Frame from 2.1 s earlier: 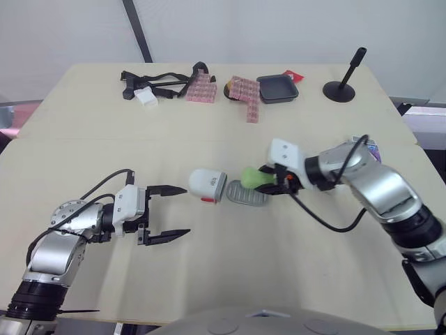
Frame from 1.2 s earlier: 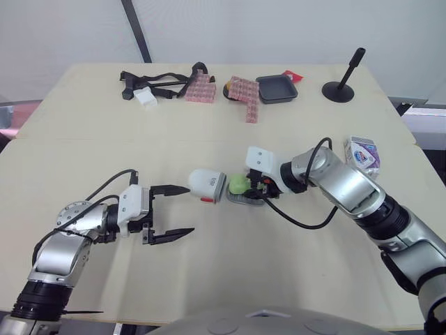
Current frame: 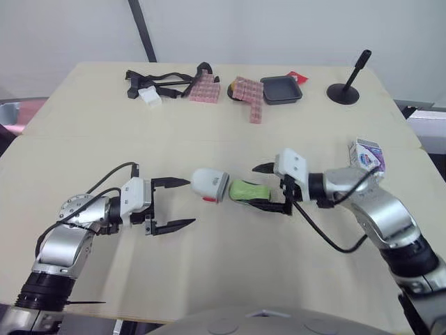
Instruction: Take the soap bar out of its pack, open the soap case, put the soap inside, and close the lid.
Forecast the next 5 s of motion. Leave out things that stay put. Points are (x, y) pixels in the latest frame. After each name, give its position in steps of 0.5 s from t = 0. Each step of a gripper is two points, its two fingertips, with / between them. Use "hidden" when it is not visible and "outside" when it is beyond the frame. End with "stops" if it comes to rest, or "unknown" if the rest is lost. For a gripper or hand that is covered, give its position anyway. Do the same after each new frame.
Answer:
white soap case with red latch: (210, 184) (208, 185) (207, 185) (206, 185) (206, 185) (206, 186) (206, 186) (206, 185) (205, 180) (204, 193) (204, 199)
left gripper: (191, 182)/(197, 219) (195, 174)/(195, 209) (199, 166)/(194, 199) (202, 163)/(194, 194) (205, 167)/(196, 197) (206, 171)/(197, 200) (207, 172)/(198, 199) (208, 172)/(200, 198) (206, 166)/(201, 194) (205, 178)/(200, 209) (206, 184)/(199, 215)
right gripper: (252, 170)/(246, 202) (273, 183)/(264, 215) (295, 196)/(282, 227) (308, 203)/(293, 235) (308, 203)/(293, 234) (310, 206)/(295, 237) (310, 207)/(295, 237) (309, 207)/(294, 237) (295, 193)/(284, 225) (260, 176)/(252, 206) (247, 174)/(239, 204)

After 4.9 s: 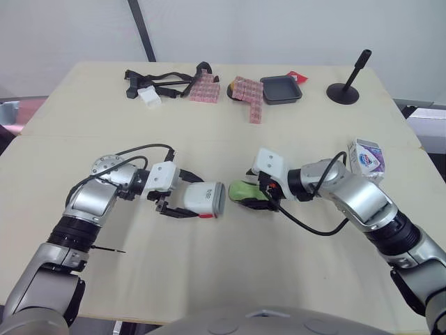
green soap bar: (249, 191) (249, 193) (249, 193) (248, 192) (259, 190) (275, 196) (277, 197) (271, 194) (264, 190) (258, 189) (252, 188)
gray ribbed soap tray: (249, 193) (249, 195) (249, 195) (249, 194) (259, 192) (275, 198) (276, 199) (270, 196) (264, 192) (258, 191) (253, 190)
white soap case with red latch: (204, 199) (204, 200) (204, 200) (204, 199) (206, 198) (223, 193) (234, 194) (239, 193) (243, 192) stops
left gripper: (206, 184)/(199, 215) (206, 185)/(199, 216) (206, 185)/(199, 216) (206, 184)/(199, 215) (207, 183)/(201, 214) (223, 178)/(220, 209) (234, 179)/(232, 210) (239, 178)/(238, 209) (243, 177)/(241, 207) stops
right gripper: (246, 173)/(238, 202) (249, 180)/(242, 209) (249, 181)/(243, 209) (250, 182)/(245, 206) (261, 181)/(256, 203) (274, 185)/(272, 210) (276, 185)/(276, 211) (272, 182)/(272, 207) (269, 179)/(267, 204) (266, 176)/(266, 207) (268, 174)/(268, 207)

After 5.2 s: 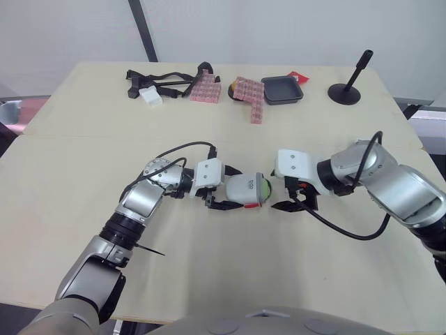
green soap bar: (250, 188) (251, 194) (250, 193) (249, 191) (245, 187) (248, 179) (251, 178) (254, 180) (256, 182) stops
gray ribbed soap tray: (252, 190) (252, 195) (251, 194) (250, 193) (246, 189) (250, 179) (253, 179) (256, 181) (258, 183) stops
white soap case with red latch: (245, 189) (245, 195) (244, 193) (244, 192) (240, 187) (242, 179) (245, 179) (248, 181) (250, 183) stops
left gripper: (244, 174)/(244, 205) (245, 179)/(242, 210) (244, 178)/(242, 209) (244, 177)/(242, 208) (239, 172)/(238, 203) (242, 164)/(241, 196) (245, 164)/(244, 196) (248, 166)/(247, 197) (251, 167)/(249, 199) stops
right gripper: (270, 174)/(270, 207) (284, 193)/(283, 195) (279, 193)/(277, 195) (273, 192)/(272, 195) (283, 185)/(280, 192) (279, 190)/(273, 195) (271, 190)/(263, 193) (263, 189)/(254, 190) (257, 188)/(248, 187) stops

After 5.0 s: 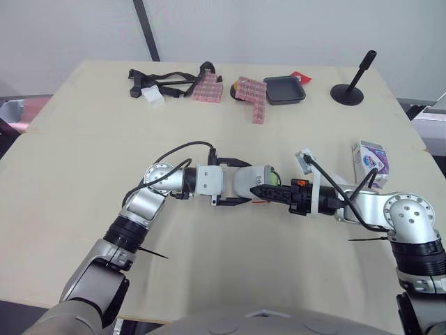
green soap bar: (258, 183) (259, 185) (264, 186) (273, 185) (278, 185) (274, 183) (273, 182) (273, 183) (273, 184) (273, 186) (268, 188)
gray ribbed soap tray: (260, 184) (261, 186) (266, 186) (274, 184) (278, 183) (274, 180) (273, 180) (273, 181) (273, 181) (273, 183) (267, 186)
white soap case with red latch: (252, 184) (253, 186) (258, 186) (268, 186) (275, 186) (271, 184) (270, 183) (270, 184) (270, 185) (269, 187) (266, 190)
left gripper: (253, 166)/(252, 200) (250, 164)/(250, 201) (245, 165)/(245, 198) (251, 166)/(253, 199) (265, 167)/(267, 201) (268, 168)/(272, 202) (269, 170)/(273, 201) (268, 173)/(272, 198) (268, 175)/(272, 196) (267, 177)/(270, 198) (262, 178)/(265, 199)
right gripper: (257, 188)/(249, 190) (258, 191)/(251, 194) (263, 189)/(256, 197) (272, 184)/(268, 200) (278, 182)/(277, 201) (275, 179)/(274, 197) (274, 178)/(272, 196) (274, 179)/(272, 197) (274, 179)/(272, 198) (273, 178)/(270, 201) (272, 177)/(266, 210)

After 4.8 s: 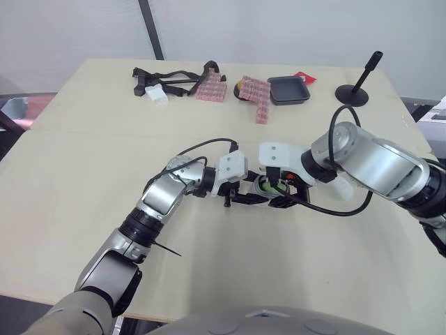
green soap bar: (272, 188) (260, 188) (249, 192) (250, 191) (250, 191) (252, 195) (255, 197) (258, 196) stops
gray ribbed soap tray: (272, 186) (260, 186) (248, 190) (249, 189) (250, 189) (251, 193) (254, 195) (257, 194) stops
white soap case with red latch: (269, 191) (259, 190) (248, 195) (248, 193) (249, 193) (250, 197) (254, 199) (256, 198) stops
white soap case lid: (339, 188) hidden (334, 185) (333, 184) (331, 183) (329, 182) (329, 182) (330, 182) (333, 184) (335, 185) (319, 180)
left gripper: (266, 180)/(269, 200) (255, 178)/(259, 200) (243, 183)/(248, 204) (244, 183)/(248, 203) (245, 183)/(249, 203) (246, 186)/(250, 207) (249, 187)/(253, 210) (252, 186)/(255, 208) stops
right gripper: (272, 176)/(268, 204) (270, 179)/(262, 215) (273, 184)/(264, 214) (318, 191)/(302, 216) (359, 200)/(335, 220) (374, 211)/(350, 228) (372, 201)/(351, 221) (365, 175)/(345, 195) (351, 174)/(334, 194) (337, 172)/(323, 193) (320, 167)/(310, 189)

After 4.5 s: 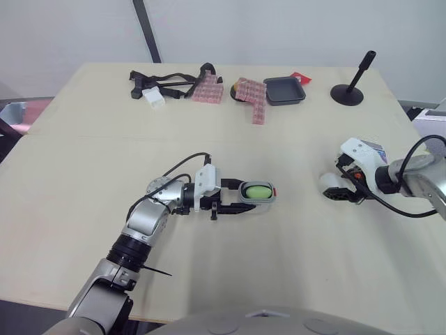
white soap case lid: (335, 185) (319, 180) (302, 174) (281, 177) (264, 187) (261, 186) (261, 186) (261, 187) (261, 187) (260, 187) (256, 187)
right gripper: (337, 172)/(323, 193) (320, 167)/(310, 189) (304, 162)/(298, 185) (283, 164)/(282, 188) (265, 172)/(266, 197) (261, 172)/(261, 196) (261, 172)/(261, 196) (262, 172)/(262, 203) (269, 177)/(268, 214) (289, 181)/(284, 209) (299, 192)/(292, 211)

